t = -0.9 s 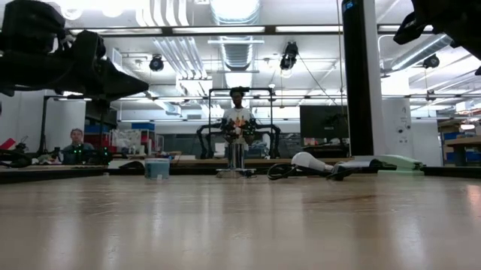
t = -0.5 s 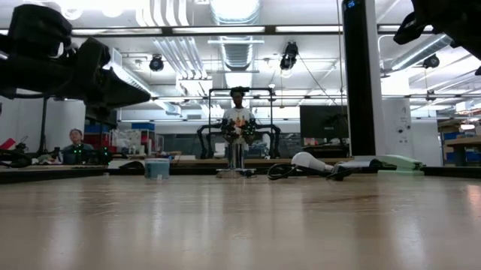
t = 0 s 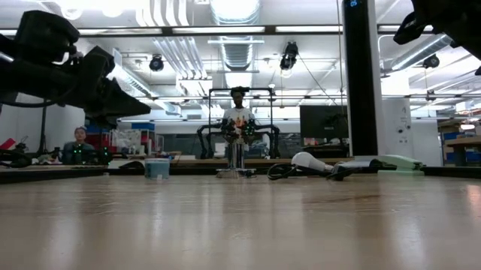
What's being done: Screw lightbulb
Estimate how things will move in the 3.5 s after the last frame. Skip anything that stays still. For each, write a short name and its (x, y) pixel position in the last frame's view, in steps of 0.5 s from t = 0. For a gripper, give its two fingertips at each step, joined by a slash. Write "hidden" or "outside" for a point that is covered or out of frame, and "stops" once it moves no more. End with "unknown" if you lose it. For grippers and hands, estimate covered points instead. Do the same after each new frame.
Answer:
robot's left gripper: (151, 111)/(151, 111) (150, 122)/(150, 122) (150, 128)/(150, 128) (149, 133)/(149, 133) stops

